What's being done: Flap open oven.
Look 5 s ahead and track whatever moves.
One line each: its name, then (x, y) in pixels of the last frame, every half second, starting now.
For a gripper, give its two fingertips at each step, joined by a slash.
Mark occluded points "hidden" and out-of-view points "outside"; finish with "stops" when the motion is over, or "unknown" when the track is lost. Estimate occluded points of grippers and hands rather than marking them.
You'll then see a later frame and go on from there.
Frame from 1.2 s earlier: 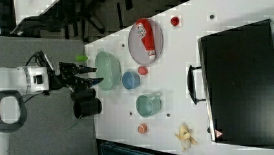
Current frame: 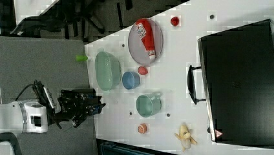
oven door with black handle: (205, 86) (205, 86) (205, 86) (205, 86) (205, 86) (205, 86) (202, 86) (198, 85) (194, 83) stops
black robot gripper: (102, 97)/(106, 104) (126, 95)/(130, 100) (151, 93)/(155, 95) (176, 90)/(179, 91) (194, 87)/(197, 87) (200, 85)/(202, 86) (198, 84)/(199, 85) (189, 84)/(191, 85) (182, 84)/(184, 85) (184, 86)/(185, 87) (166, 81)/(168, 82)

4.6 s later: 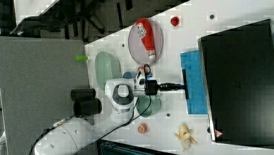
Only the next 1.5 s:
black robot gripper: (185, 86)/(186, 87) (159, 79)/(161, 81) (130, 76)/(132, 78) (101, 84)/(103, 87)

